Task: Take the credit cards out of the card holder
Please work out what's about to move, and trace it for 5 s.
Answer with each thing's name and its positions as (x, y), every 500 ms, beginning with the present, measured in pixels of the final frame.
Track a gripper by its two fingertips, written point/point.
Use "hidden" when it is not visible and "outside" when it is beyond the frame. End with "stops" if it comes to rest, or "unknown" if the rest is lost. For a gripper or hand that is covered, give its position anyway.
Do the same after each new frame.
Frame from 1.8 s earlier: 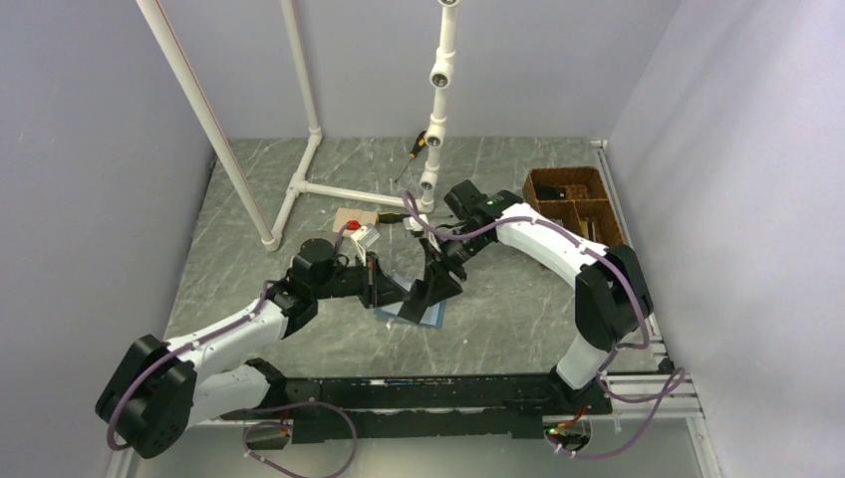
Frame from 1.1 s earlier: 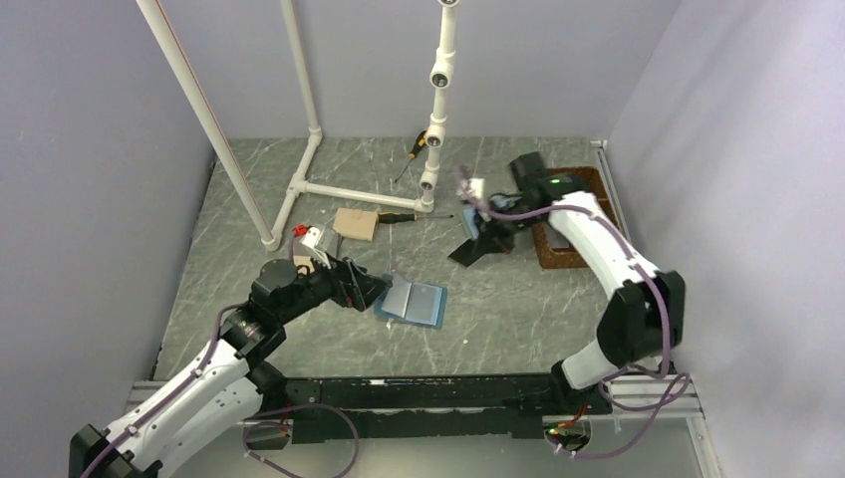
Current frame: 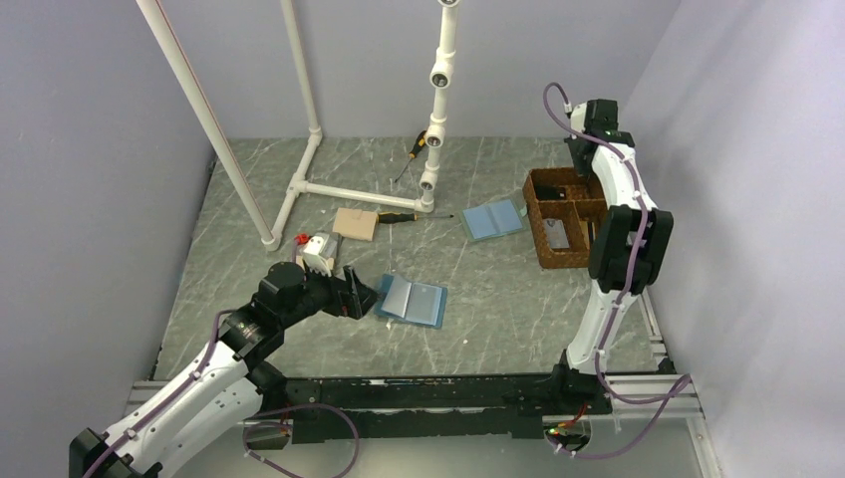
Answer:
black credit card: (578, 161) (576, 165) hidden hidden (570, 193) hidden (570, 193) stops
robot's left gripper: (352, 285)/(380, 293) (351, 285)/(379, 292) (355, 286)/(382, 294) (378, 295)/(400, 300) (398, 296)/(422, 300) (406, 298)/(435, 303) (401, 302)/(431, 312) (396, 301)/(432, 313) (401, 299)/(433, 310) stops
robot's right gripper: (587, 172)/(587, 172) (574, 188)/(582, 185) (539, 197)/(552, 194) (509, 230)/(524, 215) (484, 254)/(494, 229) (470, 257)/(480, 236) (470, 258)/(481, 239) stops

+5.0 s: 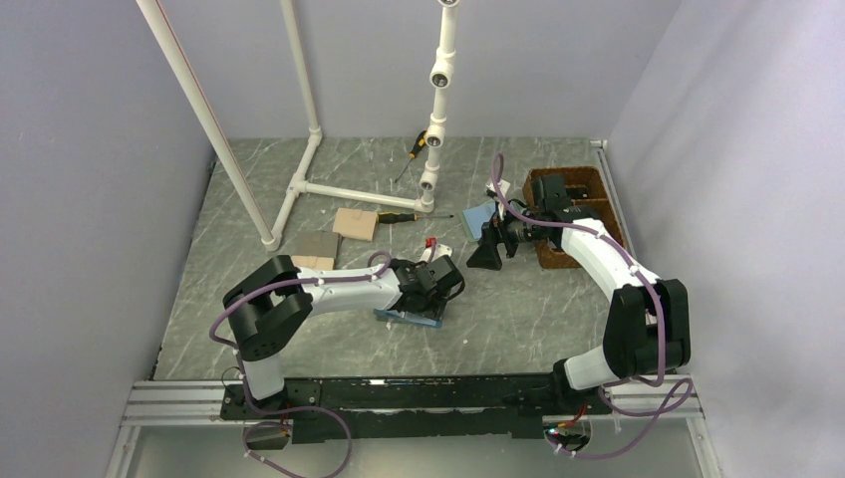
robot's left gripper: (406, 300)/(432, 310) (402, 303)/(417, 306) (399, 304)/(410, 303) (394, 299)/(403, 298) (367, 307)/(376, 306) (370, 291)/(387, 292) (393, 298)/(411, 301) (401, 299)/(418, 302) (402, 297)/(417, 300) (397, 300)/(412, 302) (400, 294)/(410, 294)
robot's right gripper: (468, 262)/(478, 243) (458, 273)/(468, 253) (438, 286)/(442, 278) (422, 293)/(422, 292) (418, 293)/(418, 293) (416, 292)/(416, 292) (420, 297)/(421, 297) (426, 294)/(427, 294) stops

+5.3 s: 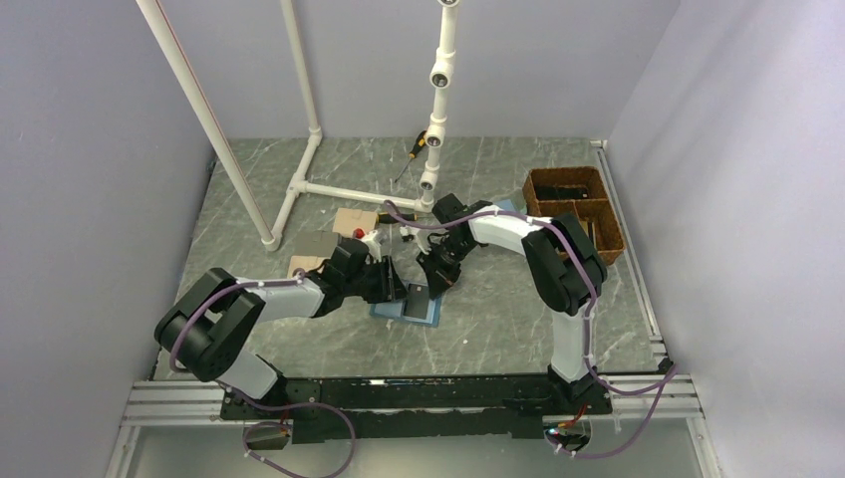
black credit card: (417, 302) (415, 303) (412, 303) (409, 305) (407, 306) (408, 305) (409, 305) (409, 305) (406, 306) (401, 307) (399, 304)
robot's left gripper: (400, 295)/(410, 294) (404, 296)/(411, 294) (404, 297)/(406, 296) (401, 297)/(401, 297) (400, 298)/(400, 298) (401, 298)/(401, 298) (403, 297)/(403, 297) (401, 297)/(401, 297) (398, 297)/(398, 297) stops

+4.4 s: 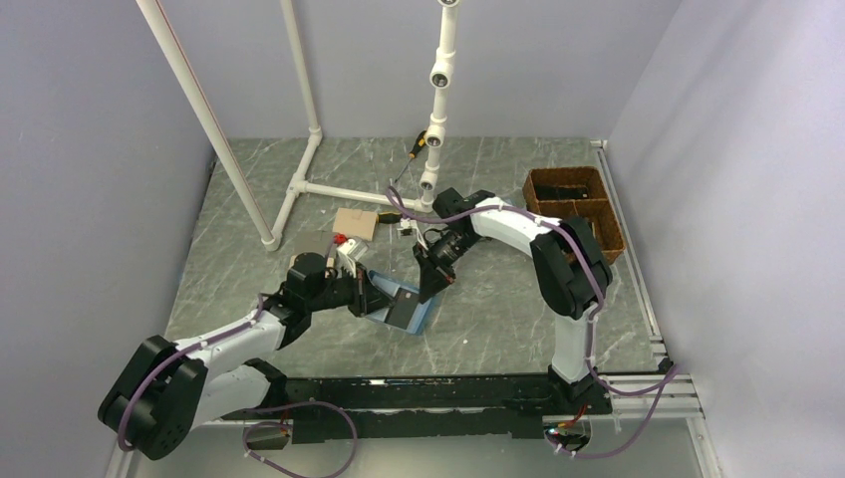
black credit card: (401, 308) (399, 305) (394, 301) (386, 301) (383, 304) (384, 308) (386, 311) (386, 312) (383, 307) (391, 307) (405, 309)
robot's left gripper: (394, 300)/(394, 300) (392, 296)/(392, 296) (392, 295)/(392, 295) (382, 288)/(382, 288) (380, 298)/(380, 298) (381, 302)/(381, 302) (384, 304)/(387, 304) (386, 304)/(386, 304) (376, 294)/(376, 294) (383, 295)/(383, 295) (406, 297)/(406, 297)
robot's right gripper: (420, 300)/(420, 300) (421, 304)/(421, 300) (422, 305)/(422, 304) (423, 305)/(423, 305) (427, 311)/(427, 311) (427, 310)/(428, 308) (426, 308)/(427, 307) (426, 308)/(426, 307) (426, 310)/(428, 306) (436, 292)/(437, 279) (434, 301)/(430, 288)

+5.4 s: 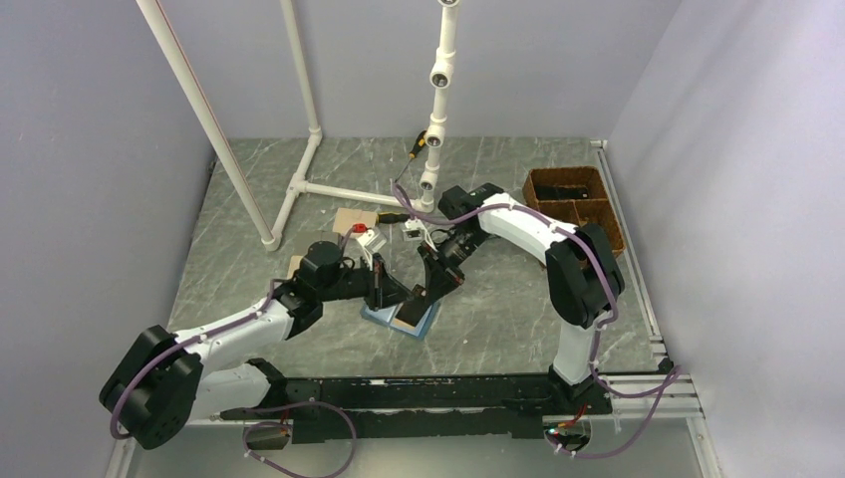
black credit card: (413, 306) (449, 278) (527, 211) (558, 178) (557, 182) (553, 193) stops
robot's left gripper: (413, 295)/(413, 295) (381, 271)/(402, 284) (368, 281)/(393, 291) (365, 285)/(389, 295) (364, 287)/(388, 297) (366, 288)/(390, 296) (378, 300)/(400, 303) (395, 304)/(425, 312) (391, 310)/(421, 321) (392, 310)/(420, 321) (398, 312)/(413, 317)
robot's right gripper: (426, 304)/(425, 303) (454, 279)/(454, 279) (539, 216)/(539, 216) (571, 177)/(571, 177) (564, 183)/(574, 183) (568, 180)/(580, 177) (482, 248)/(487, 235) (460, 268)/(463, 260) (461, 267)/(463, 259) (461, 268)/(463, 260) (453, 276)/(454, 268)

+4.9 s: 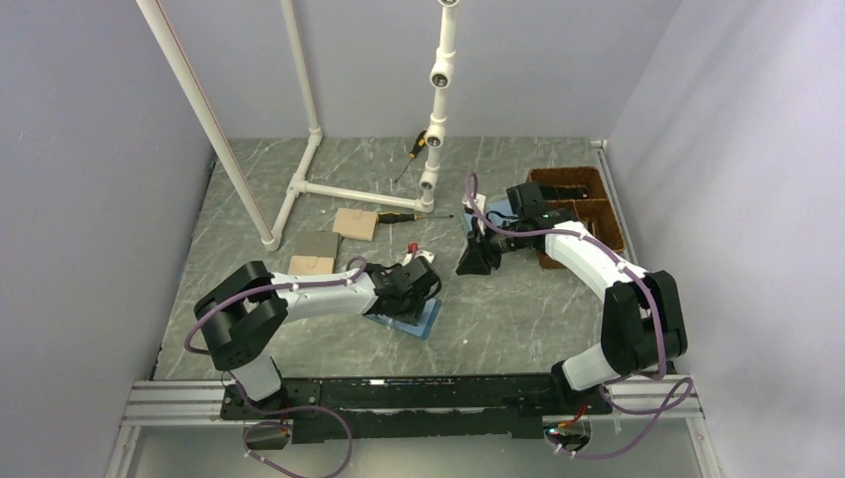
robot's left gripper: (398, 311)/(414, 317) (395, 312)/(409, 314) (395, 312)/(411, 313) (390, 309)/(404, 309) (389, 308)/(400, 307) (391, 306)/(402, 305) (389, 307)/(400, 305) (393, 306)/(400, 305) (396, 308)/(404, 306) (390, 306)/(400, 304) (393, 304)/(393, 304)
robot's right gripper: (456, 272)/(458, 264) (433, 282)/(433, 280) (415, 292)/(415, 292) (415, 292)/(415, 292) (416, 292)/(416, 292) (417, 293)/(417, 293) (419, 296)/(419, 295) (414, 292)/(415, 291) (404, 299)/(405, 298) (407, 304)/(408, 303) (413, 300)/(415, 297)

